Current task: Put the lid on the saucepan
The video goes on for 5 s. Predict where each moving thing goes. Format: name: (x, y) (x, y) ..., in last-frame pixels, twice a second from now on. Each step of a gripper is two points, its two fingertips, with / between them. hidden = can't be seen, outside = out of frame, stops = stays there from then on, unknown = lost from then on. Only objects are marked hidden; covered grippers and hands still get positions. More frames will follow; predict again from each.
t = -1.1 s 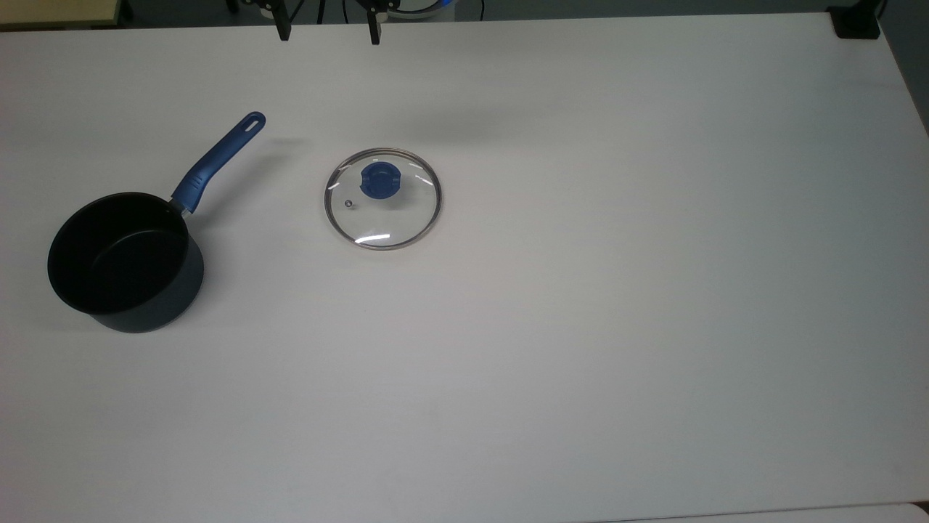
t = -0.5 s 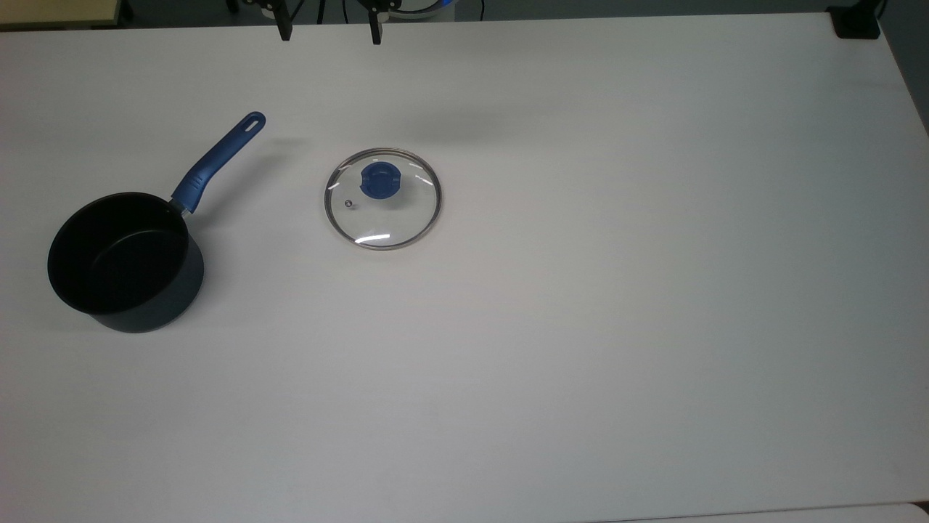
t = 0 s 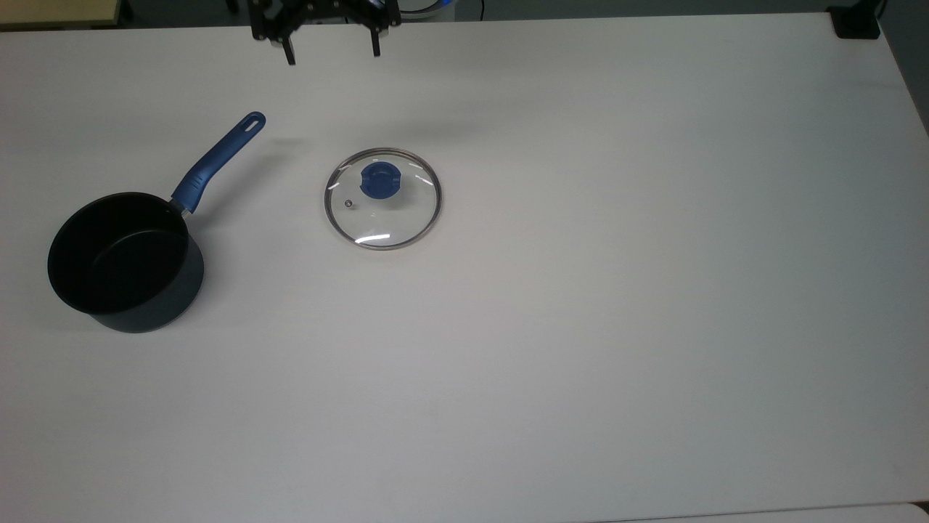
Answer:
glass lid with blue knob: (383, 198) (383, 198) (383, 198) (377, 186) (295, 195) (147, 231) (110, 247) (114, 241) (120, 237) stops
gripper: (295, 60)/(371, 52) (311, 140)/(378, 136) (353, 187)/(413, 189) (362, 194)/(400, 196) (319, 157)/(365, 162) (122, 206)/(167, 219) (78, 231)/(120, 245) (88, 228)/(130, 242) (69, 216)/(137, 238) (127, 132)/(196, 160) (319, 54)/(393, 76)

